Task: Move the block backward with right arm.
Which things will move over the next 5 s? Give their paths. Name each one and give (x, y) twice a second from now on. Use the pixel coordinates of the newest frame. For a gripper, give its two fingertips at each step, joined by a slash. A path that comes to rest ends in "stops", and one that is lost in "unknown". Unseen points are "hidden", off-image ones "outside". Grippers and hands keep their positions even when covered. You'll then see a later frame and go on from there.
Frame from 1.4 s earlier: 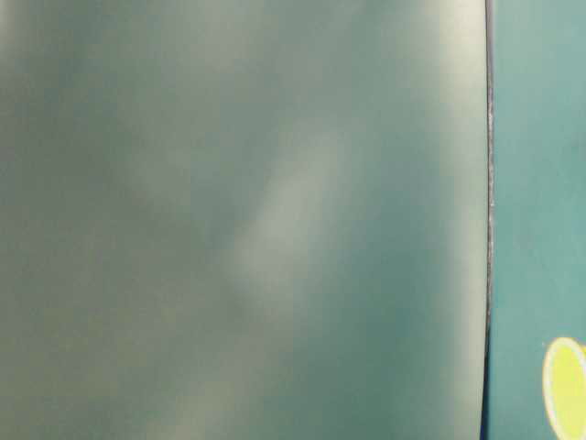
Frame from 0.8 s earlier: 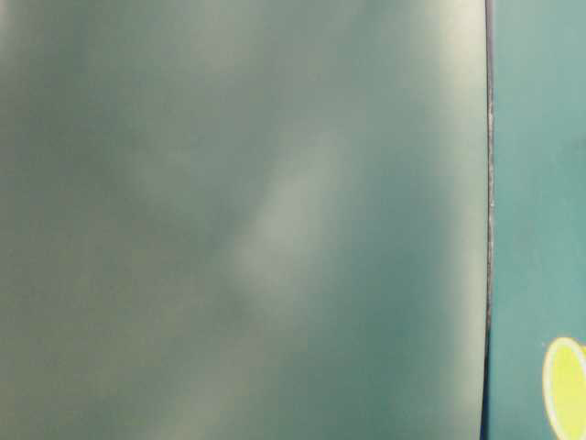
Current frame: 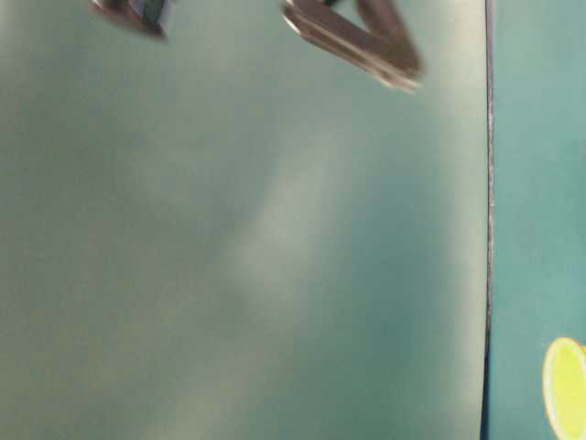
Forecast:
orange block: hidden hidden hidden hidden (584, 108) (536, 95) (475, 100) (410, 123) (364, 138) (353, 136) (353, 135)
robot's right gripper: (405, 78)/(392, 91) outside/(574, 105) outside outside outside (575, 115)/(531, 129) (504, 119)/(471, 131) (414, 159)/(399, 147) (367, 170)/(361, 146) (356, 164)/(352, 137) (356, 164)/(353, 136)

